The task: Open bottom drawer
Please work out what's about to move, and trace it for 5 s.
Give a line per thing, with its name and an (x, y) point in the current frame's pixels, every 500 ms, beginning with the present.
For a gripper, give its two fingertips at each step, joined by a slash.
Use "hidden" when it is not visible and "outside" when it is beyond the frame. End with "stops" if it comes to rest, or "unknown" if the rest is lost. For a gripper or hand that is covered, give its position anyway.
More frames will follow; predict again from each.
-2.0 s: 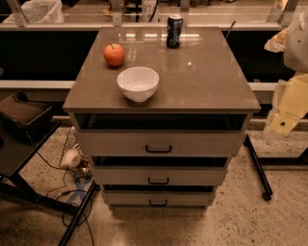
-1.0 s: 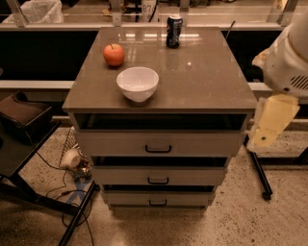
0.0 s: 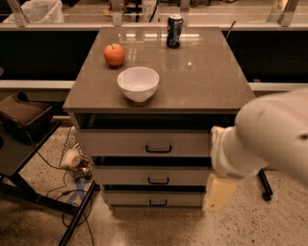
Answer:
robot gripper with yellow fingers: (215, 128)/(208, 209) (193, 146)/(188, 221) (188, 150)/(180, 222) (188, 154)/(180, 224) (188, 163)/(180, 227) (188, 172)/(184, 231) (189, 182)/(187, 236) (188, 183)/(187, 234) (184, 189)/(180, 240) (178, 196)/(171, 244) (168, 198)/(162, 244)

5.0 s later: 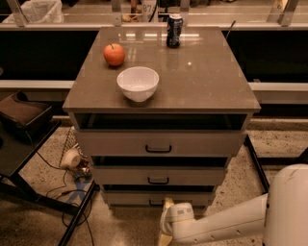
robot gripper with yellow fingers: (168, 198)/(162, 244) (168, 199)/(161, 244) (164, 199)/(158, 244) (159, 200)/(155, 244) (153, 200)/(152, 242) (150, 201)/(150, 238) (151, 201)/(151, 238) (153, 201)/(154, 240) (155, 200)/(156, 234) (157, 203)/(157, 224) (157, 208)/(157, 214)

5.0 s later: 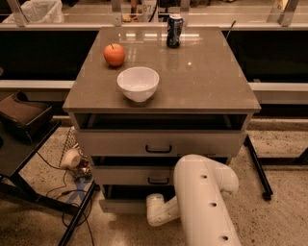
grey drawer with black handle: (158, 200) (158, 201) (157, 204) (158, 204) (158, 205) stops
robot gripper with yellow fingers: (157, 208)/(157, 214) (158, 210)/(158, 215) (159, 218)/(159, 222) (160, 218)/(160, 222) (160, 220)/(160, 225) (161, 224)/(161, 229) stops

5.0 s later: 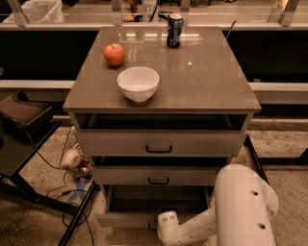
robot gripper with yellow fingers: (162, 225)/(162, 230) (162, 225)/(162, 230) (162, 225)/(162, 230) (162, 225)/(162, 231) (162, 225)/(162, 231) (162, 225)/(162, 231) (162, 225)/(162, 231) (161, 224)/(161, 231) (159, 219)/(159, 226) (159, 211)/(159, 218) (164, 204)/(164, 211)

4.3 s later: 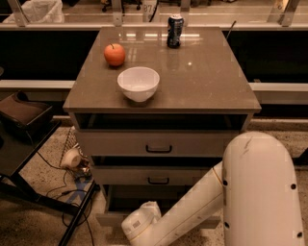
robot gripper with yellow fingers: (157, 213)/(157, 221) (162, 206)/(162, 213) (167, 200)/(167, 206) (170, 195)/(170, 200) (171, 193)/(171, 198) (174, 192)/(174, 197) (177, 190)/(177, 195) (185, 193)/(185, 198) (190, 197)/(190, 202) stops

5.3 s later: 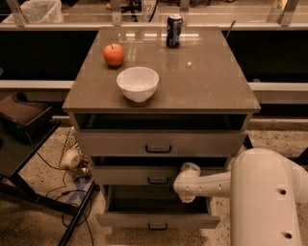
grey drawer with black handle: (158, 207) (158, 207) (158, 207) (158, 207) (158, 207) (158, 210) (158, 213) (158, 215) stops
robot gripper with yellow fingers: (188, 197)/(188, 201) (191, 201)/(190, 205) (193, 205)/(192, 209) (194, 208)/(193, 212) (192, 209)/(192, 213) (192, 214)/(191, 218) (192, 219)/(191, 223) (192, 224)/(191, 228) (192, 233)/(191, 237) (191, 241)/(190, 244) (189, 244)/(188, 244)

